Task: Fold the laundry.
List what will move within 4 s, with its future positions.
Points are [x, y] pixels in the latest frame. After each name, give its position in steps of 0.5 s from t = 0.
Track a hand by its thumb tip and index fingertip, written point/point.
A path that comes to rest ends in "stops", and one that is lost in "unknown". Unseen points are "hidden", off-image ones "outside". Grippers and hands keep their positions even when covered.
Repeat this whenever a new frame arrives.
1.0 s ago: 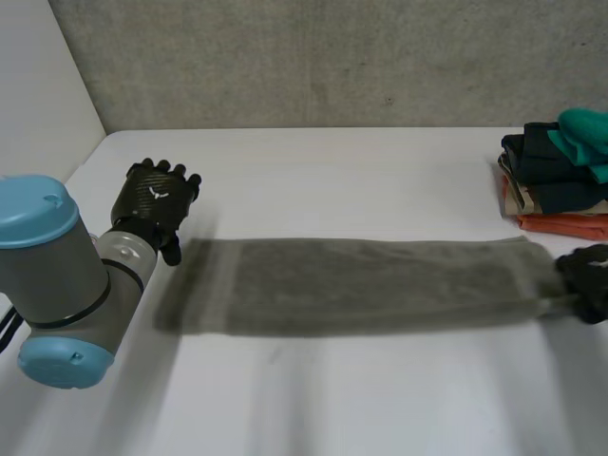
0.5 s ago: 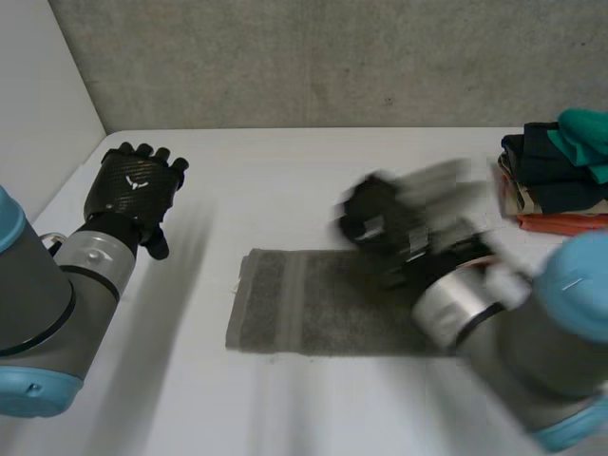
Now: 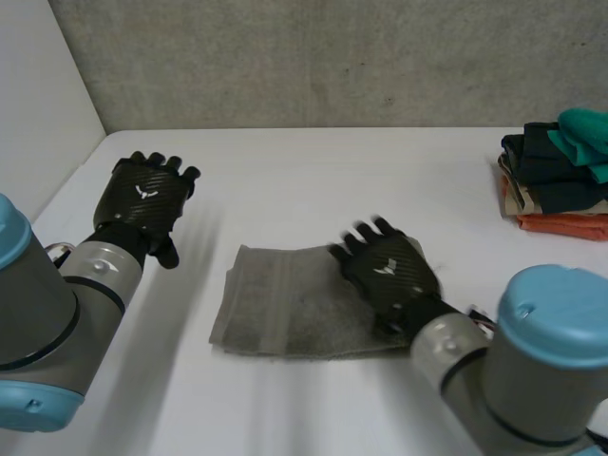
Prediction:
grey towel: [318, 300] [313, 306] [308, 311] [303, 316] [297, 312] [292, 307] [457, 133] [564, 73] [575, 139]
left robot hand: [169, 264]/[194, 171] [201, 296]/[218, 206] [233, 328]/[243, 241] [265, 360]/[268, 276] [285, 328]/[313, 237] [306, 296]/[358, 197] [290, 229]/[342, 121] [288, 206]/[340, 98] [299, 232]/[351, 130]
right robot hand: [379, 331]/[333, 249] [370, 335]/[332, 254] [362, 339]/[330, 259] [353, 343]/[328, 264] [341, 345]/[316, 280] [328, 348]/[304, 296] [488, 155]/[473, 119] [584, 40]/[574, 13] outside

